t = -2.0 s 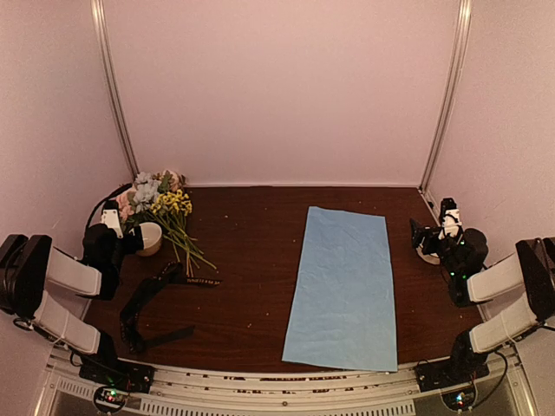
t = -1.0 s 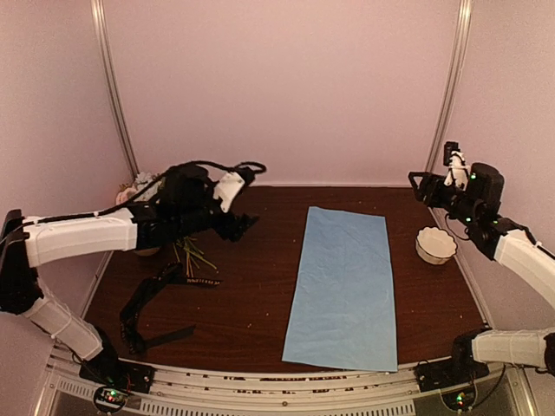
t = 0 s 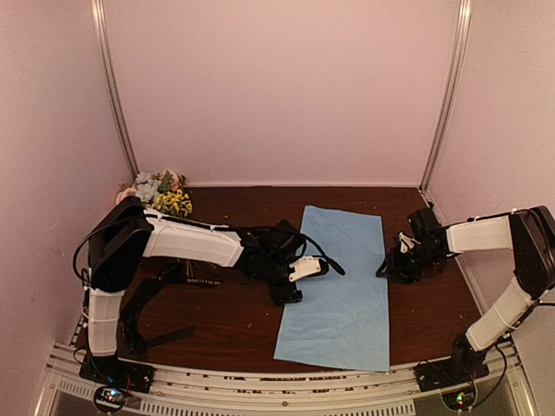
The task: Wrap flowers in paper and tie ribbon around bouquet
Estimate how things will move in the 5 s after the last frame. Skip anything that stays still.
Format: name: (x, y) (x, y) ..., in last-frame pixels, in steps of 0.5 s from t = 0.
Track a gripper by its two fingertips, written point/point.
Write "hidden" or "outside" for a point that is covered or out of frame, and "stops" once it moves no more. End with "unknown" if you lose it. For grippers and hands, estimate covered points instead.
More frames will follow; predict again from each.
blue wrapping paper: (337, 289) (335, 289) (336, 288) (336, 287) (335, 283) (334, 278) (336, 255) (338, 238) (331, 238) (328, 237) (327, 233)
robot's left gripper: (294, 277)/(299, 301) (295, 279)/(300, 302) (296, 280)/(301, 302) (297, 281)/(301, 302) (297, 283)/(301, 302) (297, 281)/(301, 301) (315, 265)/(315, 299) (324, 278)/(320, 320) (340, 217)/(352, 245) (340, 229)/(353, 253) (341, 220)/(356, 245)
robot's right gripper: (377, 274)/(386, 278) (370, 267)/(377, 272) (374, 270)/(385, 275) (373, 268)/(381, 272) (360, 257)/(365, 262) (360, 259)/(360, 260) (365, 236)/(366, 236) (369, 223)/(369, 223) (362, 218)/(362, 218) (356, 214)/(356, 214) (353, 213)/(353, 213)

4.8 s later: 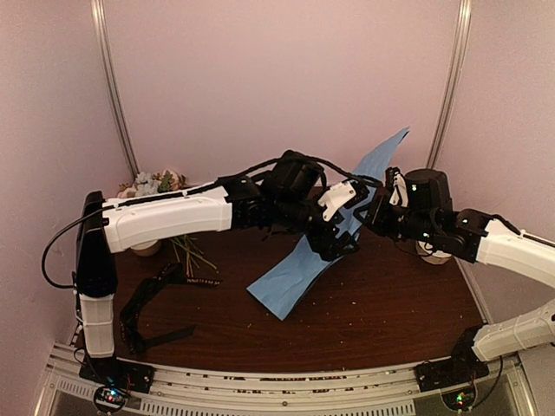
blue wrapping paper: (328, 234) (326, 232) (326, 232) (326, 244) (326, 257) (325, 267) (317, 264) (318, 257) (321, 269) (322, 279) (318, 280)
robot's left gripper: (342, 221)/(358, 249) (338, 218)/(352, 241) (334, 212)/(350, 236) (340, 224)/(343, 230) (325, 226)/(326, 226) (319, 211)/(319, 211) (289, 206)/(290, 206) (252, 218)/(252, 218) (258, 213)/(259, 214) (255, 198)/(264, 204) (226, 226)/(238, 236)
robot's right gripper: (355, 212)/(355, 213) (351, 214)/(351, 214) (351, 214)/(351, 215) (350, 215)/(350, 215) (362, 225)/(380, 232) (368, 257)/(387, 268) (373, 268)/(373, 269) (395, 270)/(395, 271) (395, 276)/(396, 276) (400, 267)/(402, 267) (394, 278)/(395, 278)

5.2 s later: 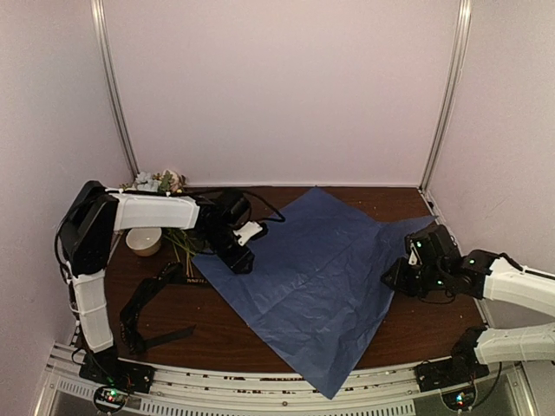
pink flower stem with bud: (146, 217) (146, 217) (146, 217) (145, 217) (144, 217) (145, 217) (146, 216) (147, 215) (168, 158) (210, 107) (282, 104)
pink double-bloom flower stem: (139, 225) (139, 225) (139, 225) (139, 225) (139, 225) (141, 225) (144, 224) (148, 220) stops
robot's left gripper: (238, 260)/(249, 270) (241, 253)/(252, 264) (193, 217)/(208, 219) (168, 240)/(182, 233) (172, 234)/(181, 230) (168, 242)/(177, 238) (159, 248)/(170, 243) (168, 248)/(169, 248) (153, 217)/(154, 217) (210, 157)/(211, 158) (269, 190)/(270, 191)
robot's right gripper: (383, 278)/(390, 281) (420, 253)/(436, 259) (412, 248)/(430, 250) (390, 248)/(408, 248) (378, 254)/(395, 252) (375, 244)/(393, 243) (372, 248)/(390, 246) (371, 250)/(388, 248) (369, 252)/(386, 249) (318, 204)/(332, 203) (259, 156)/(263, 157)

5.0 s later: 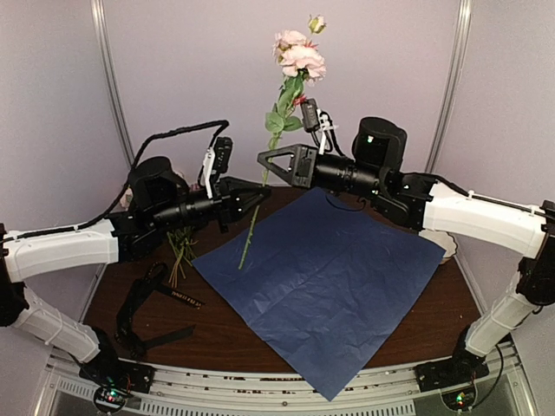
pink flower stem with bud: (287, 104) (322, 164) (314, 235) (305, 234) stops
pale blue flower stem: (162, 203) (162, 203) (162, 203) (162, 202) (161, 188) (158, 132) (176, 169) (194, 206) (204, 225) (204, 224) (223, 178)
single pink rose stem: (185, 224) (185, 224) (185, 224) (185, 224) (182, 221) (171, 210) (176, 219) (182, 228) stops
robot's left gripper: (270, 190)/(270, 191) (226, 184)/(248, 188) (163, 227)/(183, 222) (167, 239)/(174, 237) (161, 231)/(163, 230) (157, 181)/(158, 180) (172, 210)/(174, 209) (173, 251)/(181, 249) (189, 257)/(201, 257) (188, 267)/(190, 267) (187, 226)/(189, 226)
robot's right gripper: (260, 156)/(262, 157) (310, 192)/(311, 193) (321, 228)/(333, 229) (326, 238)/(339, 236) (330, 244)/(343, 242) (321, 223)/(334, 221) (305, 224)/(319, 222) (303, 227)/(317, 224) (305, 231)/(319, 227) (306, 233)/(320, 229) (299, 228)/(312, 225)

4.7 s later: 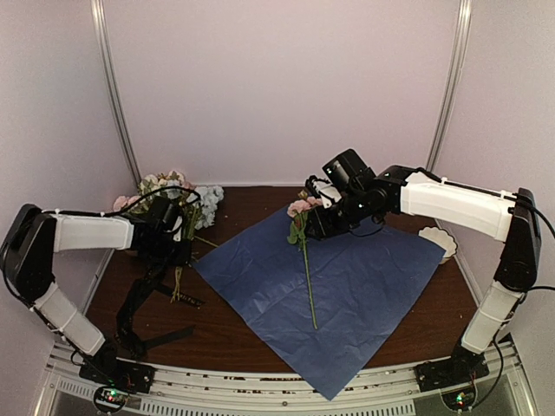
pale blue flower stem: (199, 222) (234, 157) (274, 135) (318, 164) (334, 232) (340, 234) (343, 234) stops
single pink rose stem: (183, 231) (182, 231) (182, 231) (182, 231) (182, 231) (182, 231) (182, 231) (183, 232) (181, 227) (167, 193) (201, 155)
robot's left gripper: (185, 258)/(187, 258) (211, 218)/(212, 218) (254, 211)/(255, 212) (212, 207)/(230, 207) (173, 249)/(189, 247) (179, 239)/(186, 238) (180, 241)/(187, 240) (183, 242)/(189, 241) (180, 249)/(187, 248) (175, 233)/(176, 233) (215, 183)/(216, 183)
robot's right gripper: (306, 233)/(320, 230) (276, 212)/(288, 210) (242, 178)/(244, 179) (309, 209)/(310, 209) (323, 247)/(335, 248) (329, 241)/(342, 241) (330, 243)/(344, 242) (331, 243)/(344, 242) (331, 243)/(345, 243) (332, 243)/(345, 242) (283, 213)/(295, 211)

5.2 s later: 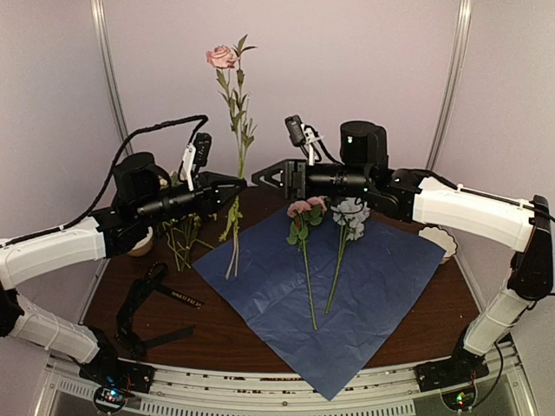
single pink rose stem: (236, 134) (255, 143) (304, 204) (325, 241) (325, 250) stops
white flower stem: (162, 205) (162, 205) (162, 205) (162, 205) (162, 205) (162, 205) (165, 174) (169, 119) (193, 109) (224, 113) (251, 117)
pink double-bloom flower stem: (149, 217) (149, 217) (149, 217) (149, 217) (149, 217) (149, 217) (152, 214) (157, 209) (180, 215) (209, 224) (234, 232)
robot's left gripper: (244, 183)/(245, 183) (262, 195)/(263, 196) (246, 195)/(259, 202) (169, 236)/(185, 231) (158, 244)/(171, 239) (167, 242)/(175, 239) (163, 235)/(164, 235) (158, 177)/(160, 177) (188, 173)/(190, 173) (229, 194)/(229, 194) (238, 207)/(239, 208)
robot's right gripper: (253, 178)/(265, 176) (255, 159)/(255, 159) (314, 193)/(315, 193) (325, 238)/(337, 240) (332, 232)/(344, 233) (335, 237)/(348, 238) (337, 234)/(350, 234) (338, 230)/(351, 230) (327, 224)/(340, 224) (254, 173)/(265, 177) (233, 164)/(234, 165)

